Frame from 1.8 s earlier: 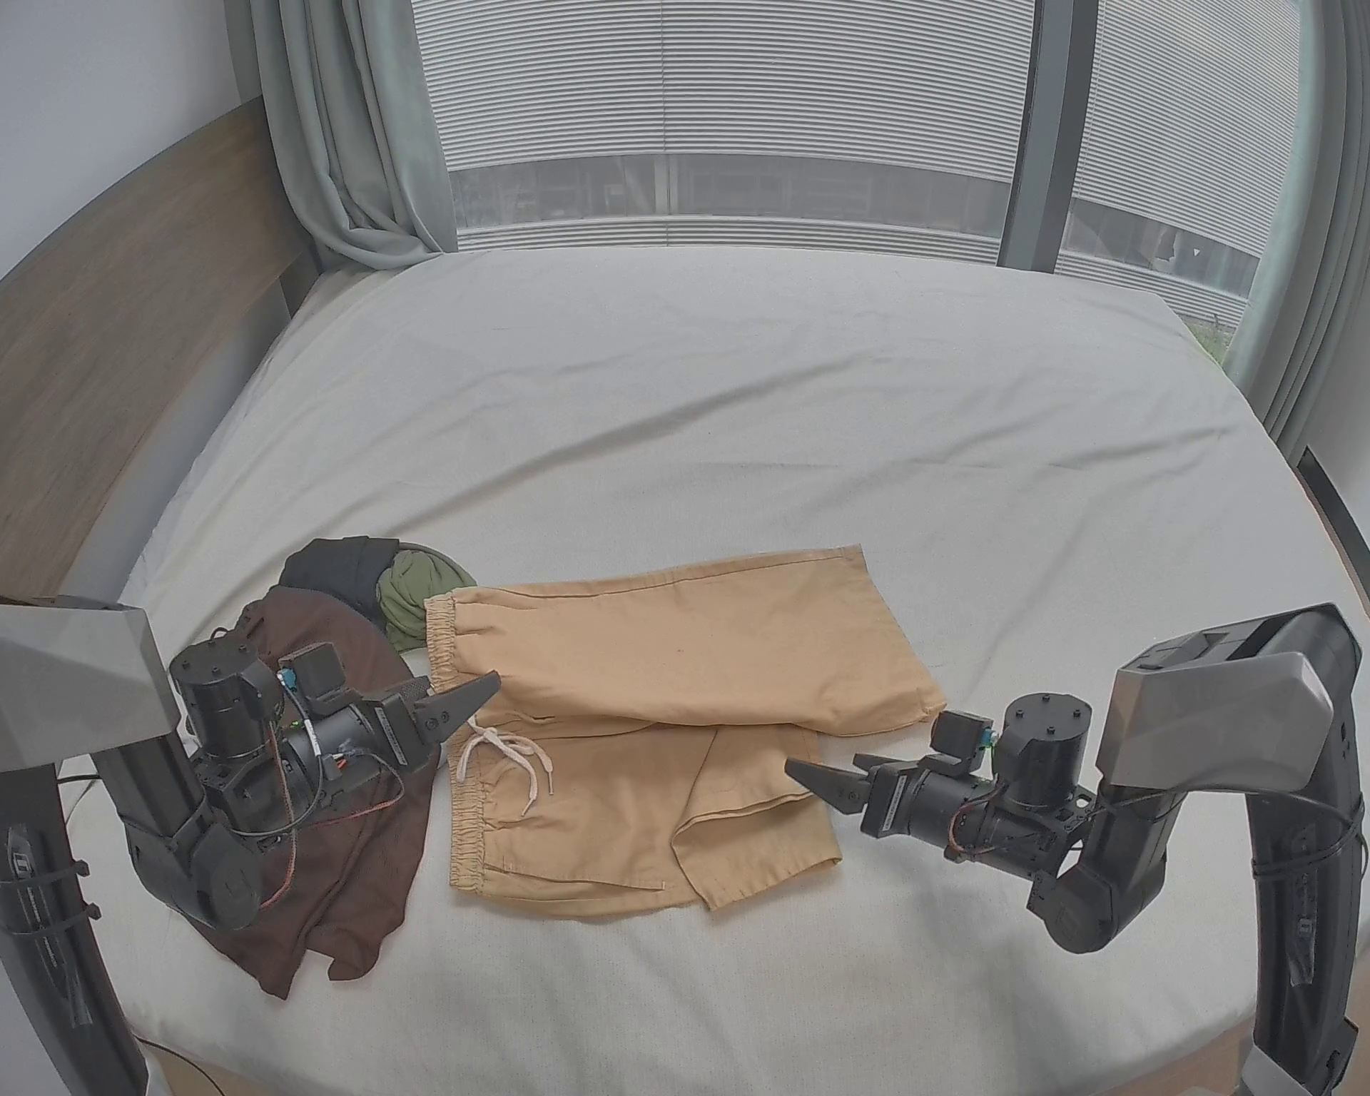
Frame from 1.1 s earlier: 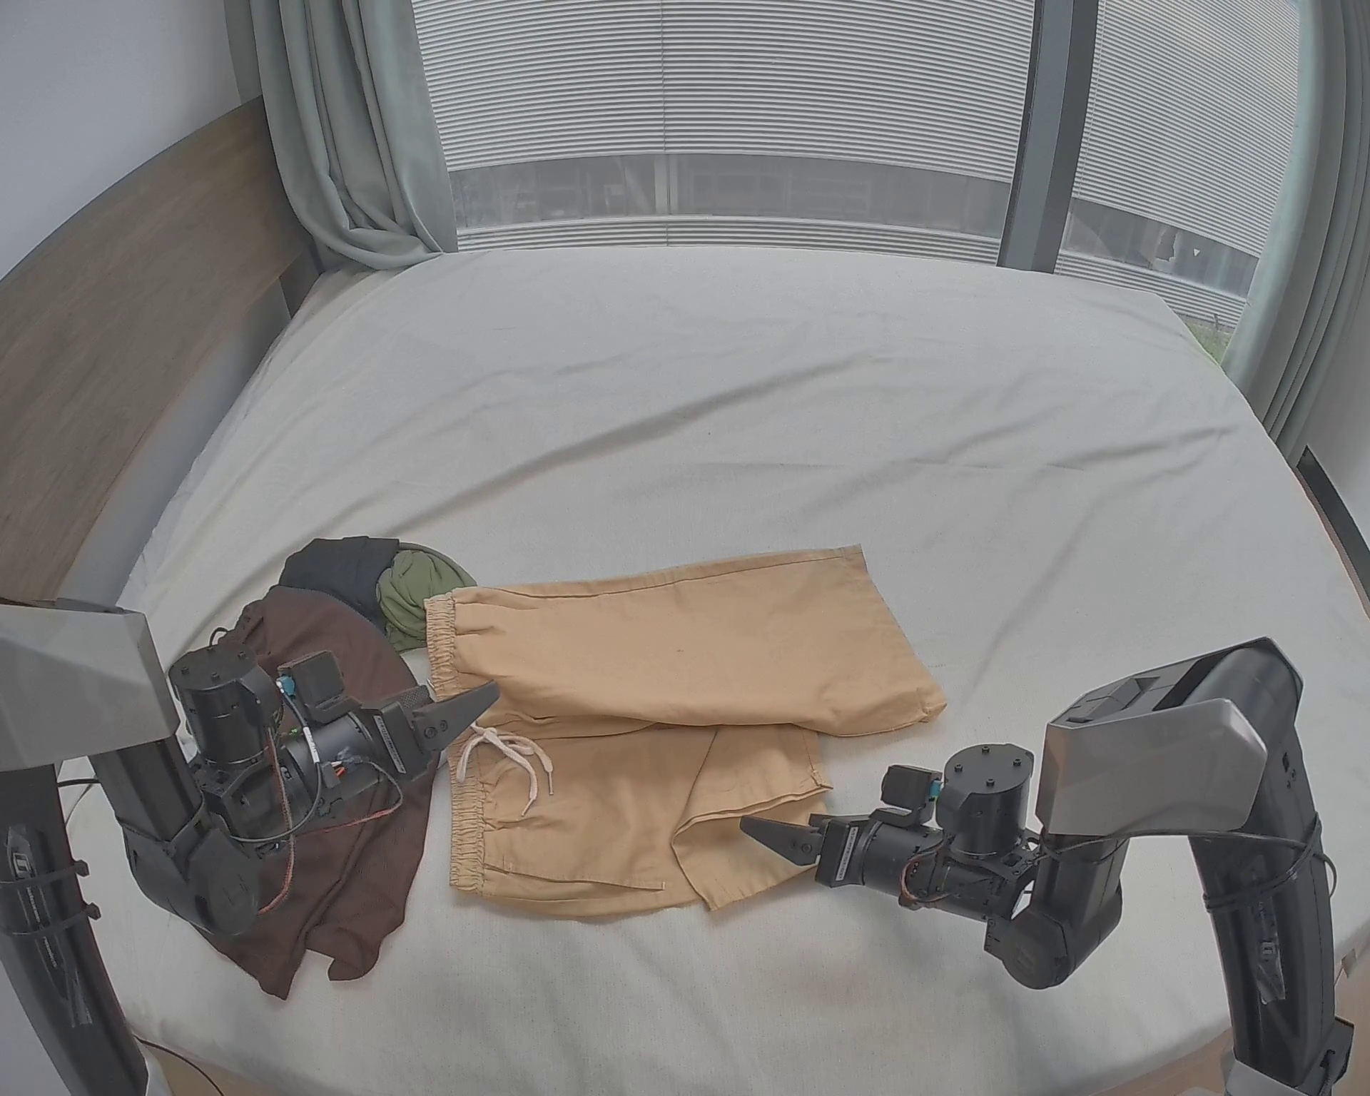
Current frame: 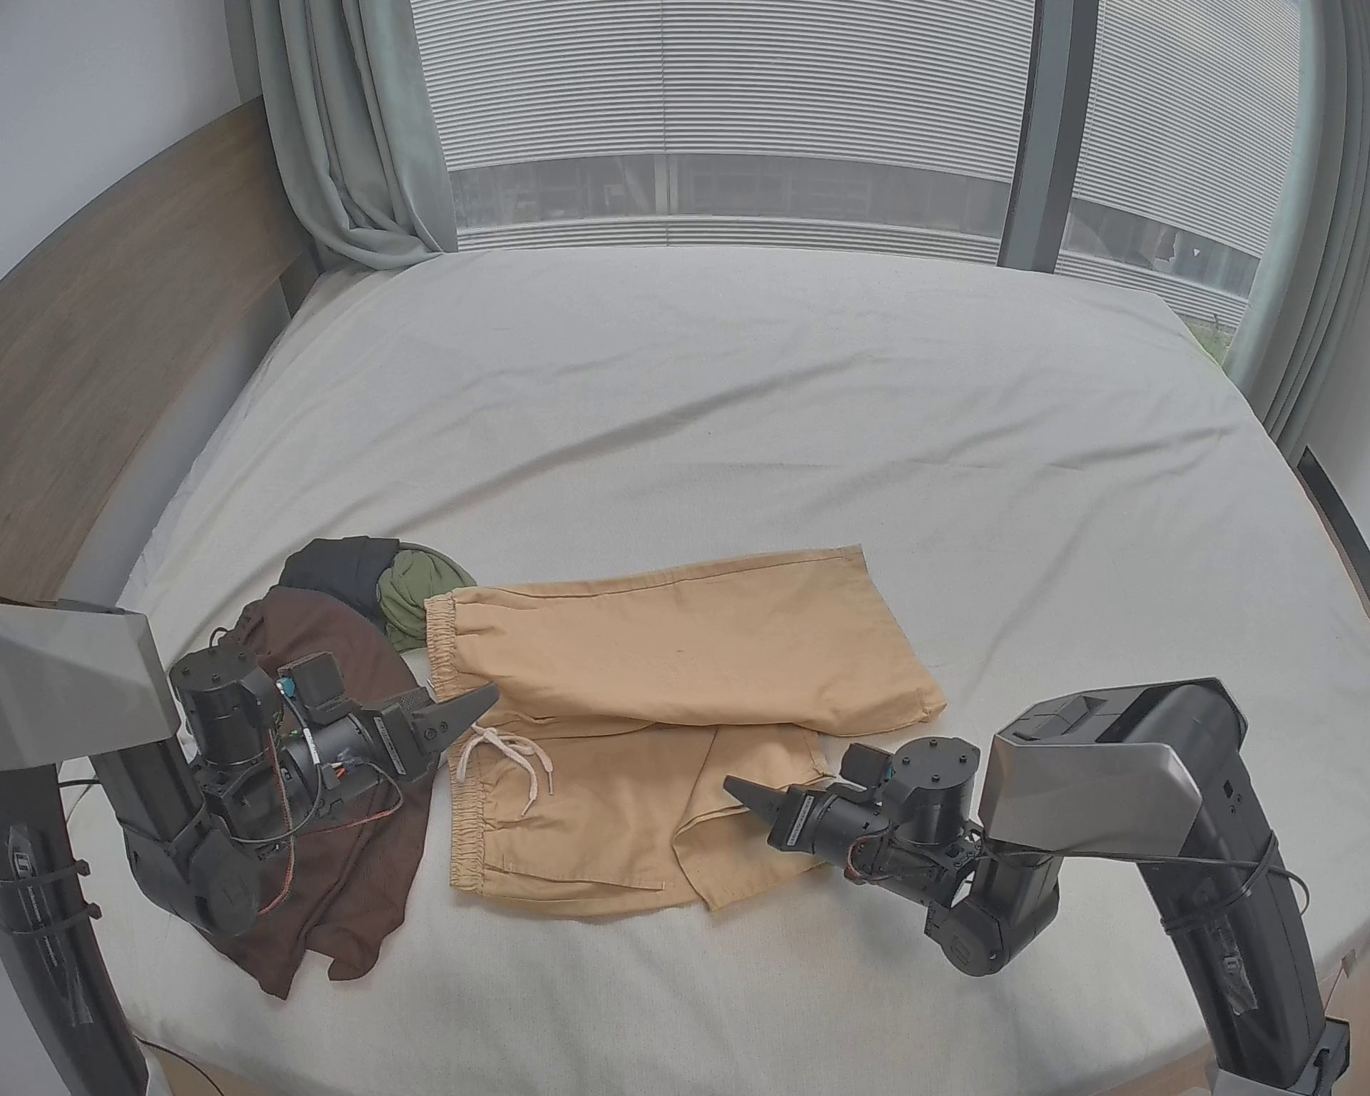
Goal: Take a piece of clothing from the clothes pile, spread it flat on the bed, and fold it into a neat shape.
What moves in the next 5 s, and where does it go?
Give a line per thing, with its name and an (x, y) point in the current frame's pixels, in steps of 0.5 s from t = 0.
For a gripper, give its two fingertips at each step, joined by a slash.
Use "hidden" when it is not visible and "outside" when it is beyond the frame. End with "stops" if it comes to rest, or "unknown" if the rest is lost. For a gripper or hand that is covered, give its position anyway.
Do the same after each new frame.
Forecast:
robot's left gripper: (426, 690)/(493, 689) (427, 693)/(493, 693) (427, 695)/(494, 694) (428, 697)/(495, 696) (432, 708)/(499, 708) (433, 723)/(500, 723) (432, 763)/(498, 763) (431, 822)/(498, 818) (432, 859)/(499, 851) (448, 872)/(514, 866) (481, 871)/(486, 871)
robot's right gripper: (731, 775)/(762, 779) (793, 786)/(796, 786) (886, 756)/(889, 757) (945, 727)/(947, 729) (957, 706)/(960, 707) (936, 687)/(994, 710) (982, 725)/(1043, 744) (990, 721)/(1052, 739) (986, 723)/(1048, 741) (986, 724)/(1048, 742) (977, 745)/(1040, 759)

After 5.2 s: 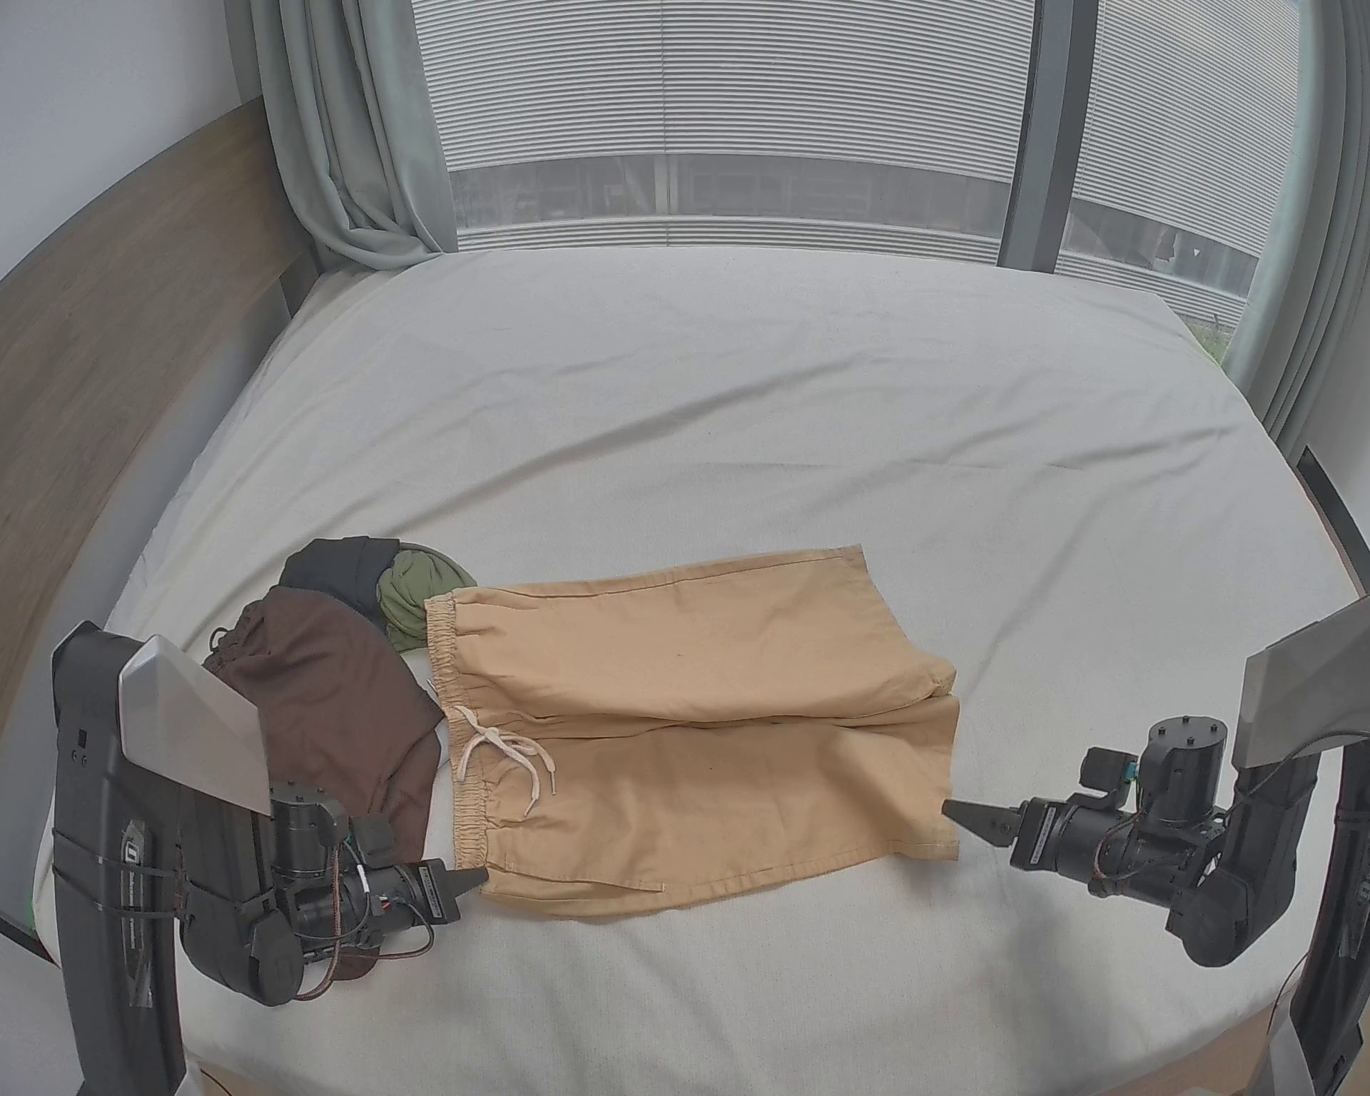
tan drawstring shorts: (685, 726) (685, 726) (685, 726) (687, 726) (691, 734) (700, 755) (701, 765) stops
robot's left gripper: (479, 872)/(484, 871) (476, 872)/(482, 872) (476, 873)/(482, 872) (477, 874)/(482, 873) (472, 872)/(477, 871) (445, 888)/(450, 888) (434, 900)/(440, 900) (438, 907)/(443, 908) (439, 908)/(444, 908) (431, 918)/(436, 918) (432, 935)/(437, 936)
robot's right gripper: (951, 798)/(1014, 804) (919, 840)/(982, 853) (900, 828)/(960, 853) (930, 834)/(934, 835) (942, 848)/(945, 849) (969, 919)/(973, 919) (944, 927)/(991, 931) (924, 918)/(994, 924) (952, 930)/(956, 930) (969, 939)/(973, 939) (971, 932)/(975, 932)

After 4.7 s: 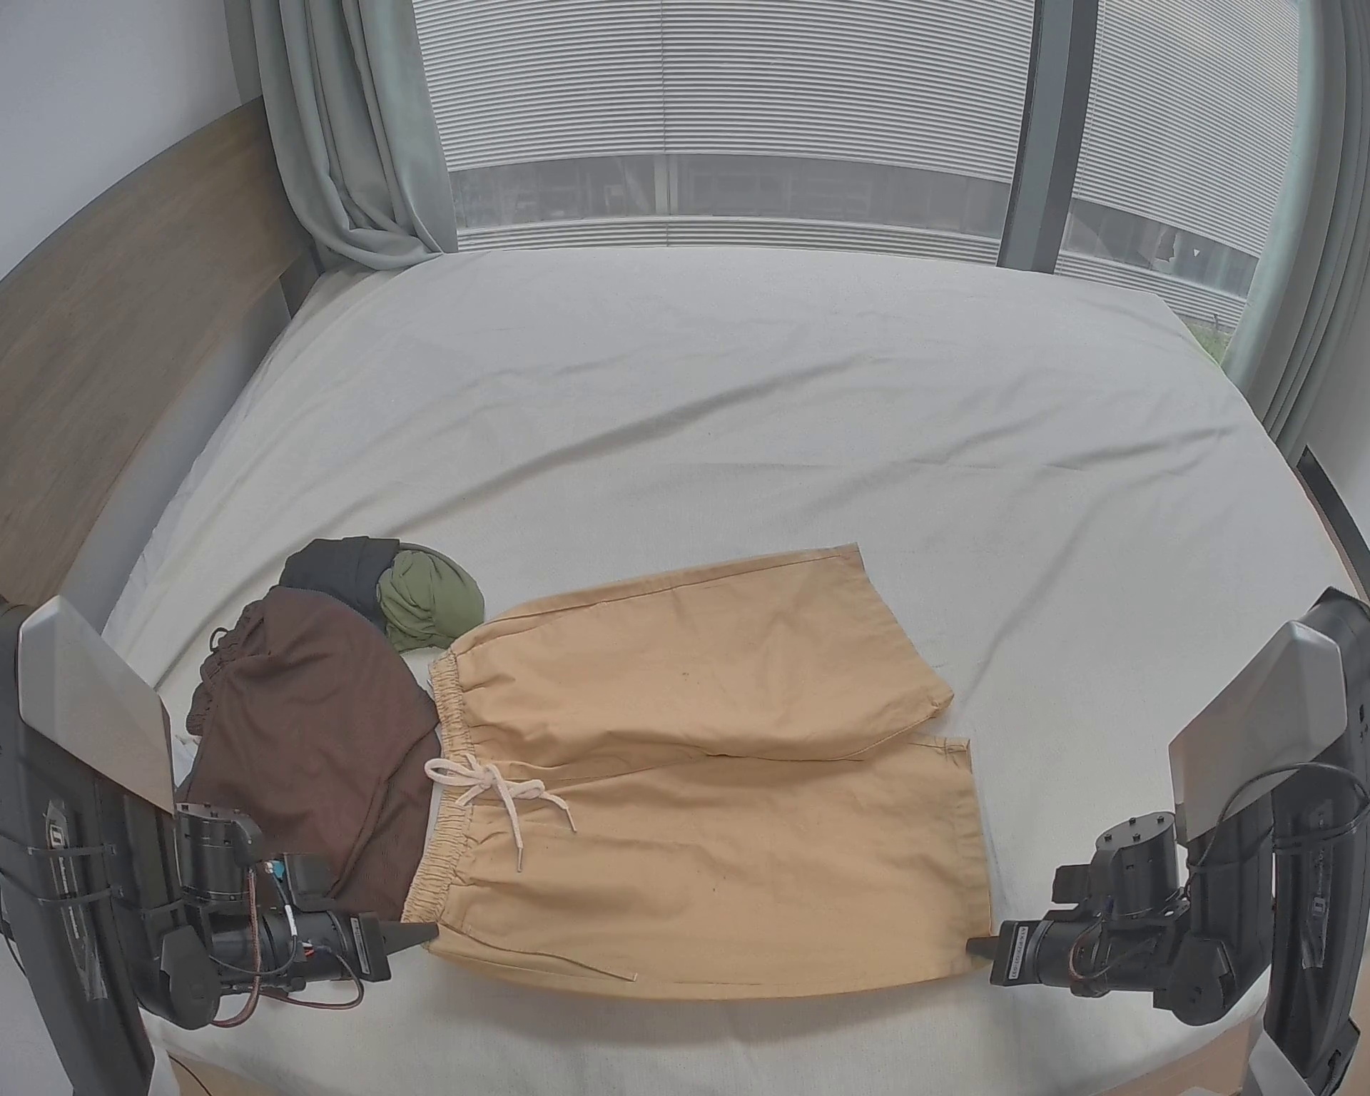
tan drawstring shorts: (702, 779) (699, 768) (695, 758) (693, 738) (693, 720) (693, 705) (693, 695) (693, 690) (692, 684) stops
robot's left gripper: (427, 926)/(432, 927) (433, 919)/(438, 920) (432, 883)/(437, 883) (431, 843)/(436, 842) (428, 796)/(433, 794) (427, 769)/(431, 766) (425, 756)/(429, 753) (422, 739)/(426, 735) (420, 722)/(424, 718) (421, 711)/(424, 707) (427, 695)/(431, 691)
robot's right gripper: (973, 939)/(977, 939) (972, 913)/(975, 913) (969, 812)/(972, 813) (969, 749)/(973, 750) (975, 703)/(978, 704) (970, 648)/(973, 649) (954, 595)/(957, 597) (939, 571)/(942, 572) (922, 541)/(925, 542) (907, 523)/(910, 525) (894, 529)/(897, 530)

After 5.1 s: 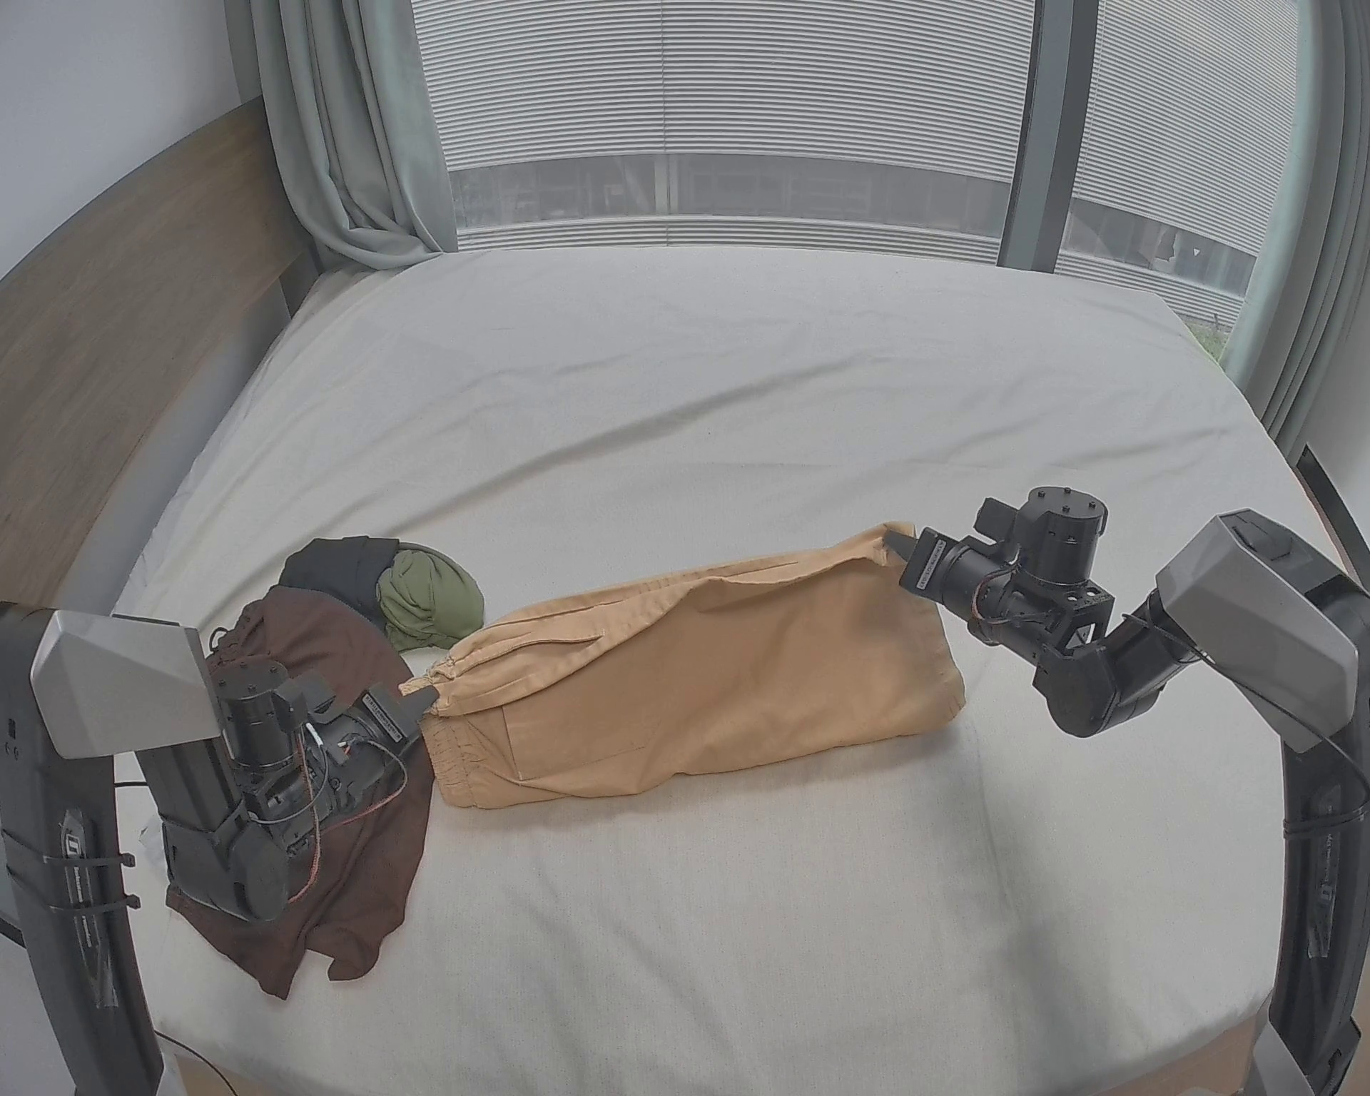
robot's left gripper: (427, 694)/(431, 690) (428, 683)/(432, 680) (406, 688)/(439, 651) (381, 675)/(424, 623) (393, 663)/(443, 624) (393, 678)/(459, 664) (395, 686)/(461, 673) (396, 704)/(461, 691) stops
robot's right gripper: (891, 532)/(895, 534) (884, 529)/(888, 530) (857, 498)/(918, 522) (868, 550)/(934, 579) (866, 616)/(931, 641) (885, 652)/(946, 675) (869, 685)/(933, 705) (856, 733)/(921, 750) (826, 733)/(889, 749) (789, 688)/(850, 713) (806, 703)/(825, 711)

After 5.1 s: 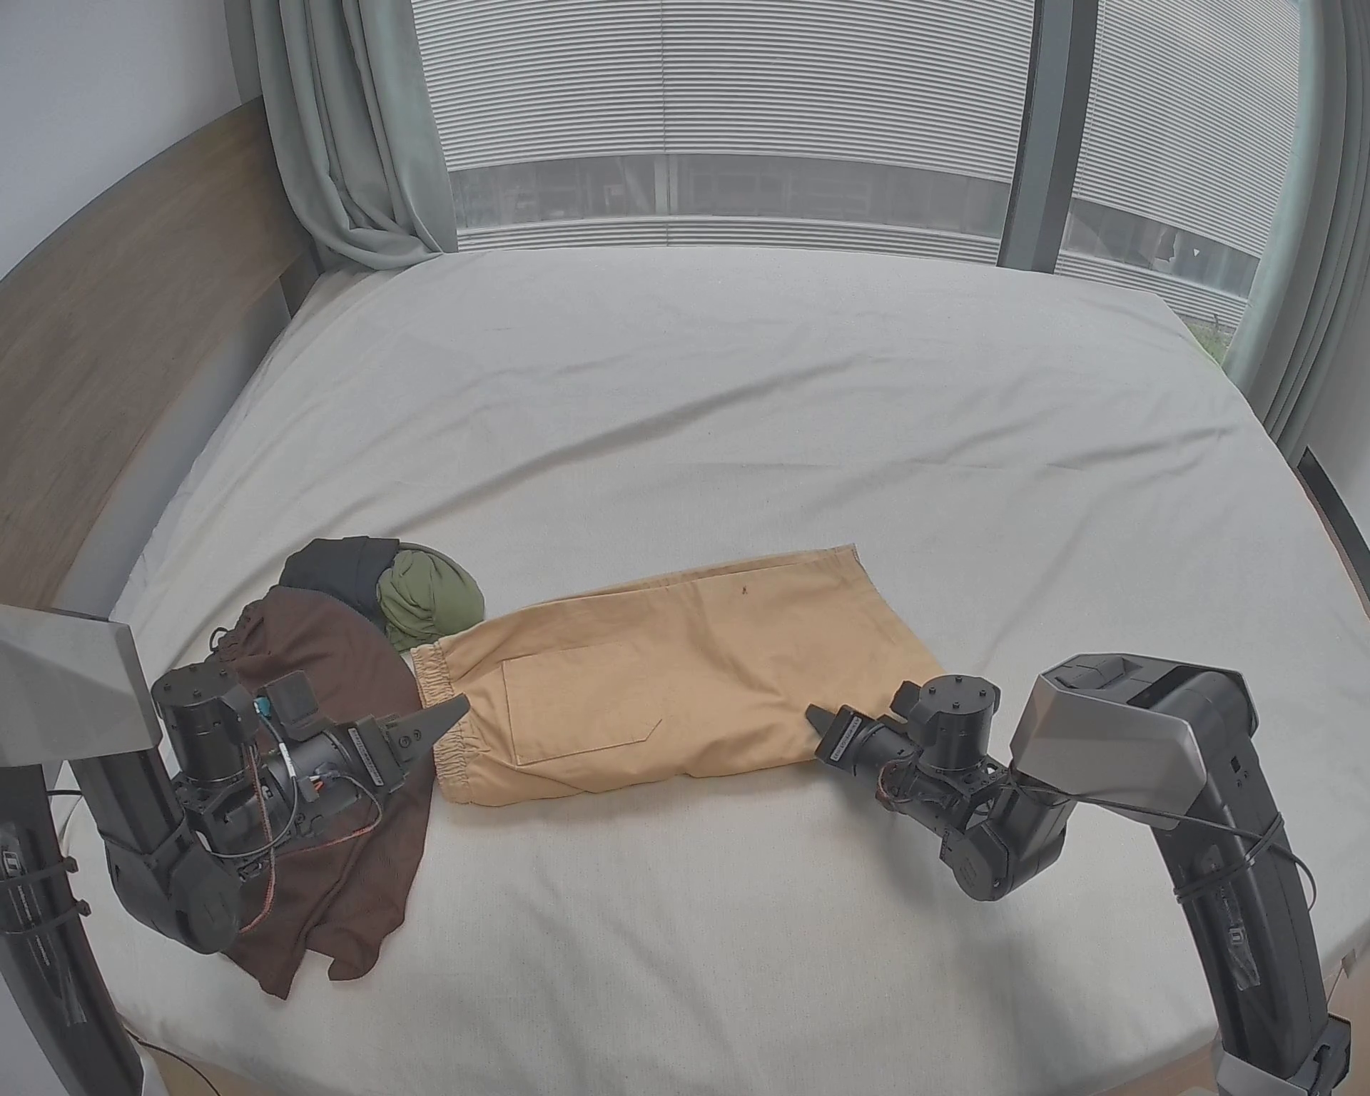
tan drawstring shorts: (685, 679) (706, 694) (762, 758) (776, 777) (780, 784) (784, 792) stops
robot's left gripper: (398, 715)/(463, 701) (397, 721)/(460, 706) (404, 730)/(466, 714) (420, 737)/(481, 728) (438, 764)/(498, 761) (454, 791)/(512, 789) (472, 820)/(529, 816) (505, 829)/(563, 823) (545, 817)/(607, 805) (573, 813)/(591, 808) (572, 807)/(579, 804)
robot's right gripper: (814, 706)/(819, 708) (843, 711)/(847, 713) (903, 795)/(908, 796) (930, 844)/(937, 844) (889, 909)/(971, 905) (831, 939)/(909, 921) (861, 874)/(927, 866) (870, 859)/(935, 853) stops

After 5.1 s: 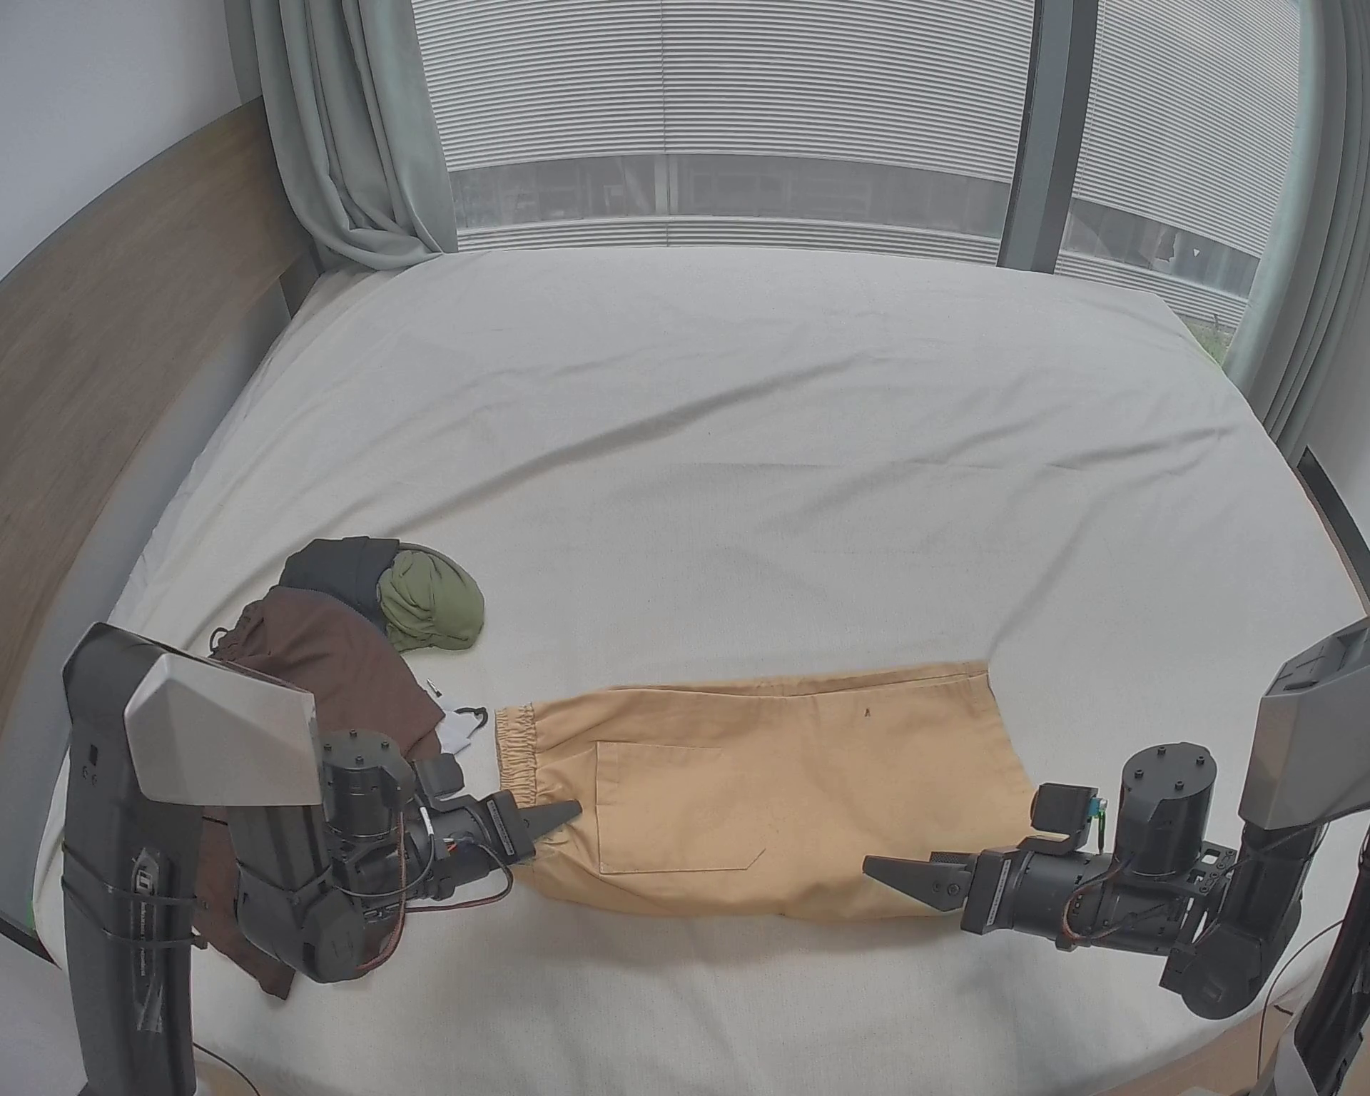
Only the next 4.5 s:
tan drawstring shorts: (775, 796) (741, 798) (702, 804) (696, 808) (728, 808) (760, 805) (788, 804) (806, 807) (816, 813) (820, 818)
robot's left gripper: (570, 807)/(576, 805) (532, 799)/(538, 796) (484, 791)/(489, 787) (478, 793)/(483, 790) (577, 767)/(584, 765) (642, 749)/(649, 748) (724, 734)/(730, 732) (788, 759)/(796, 757) (830, 785)/(837, 783) (800, 777)/(864, 765)
robot's right gripper: (871, 857)/(935, 851) (869, 859)/(934, 853) (865, 864)/(931, 857) (863, 866)/(930, 858) (867, 859)/(932, 852) (882, 828)/(945, 825) (919, 751)/(975, 761) (956, 683)/(1004, 706) (964, 672)/(1011, 696) (965, 671)/(1011, 695)

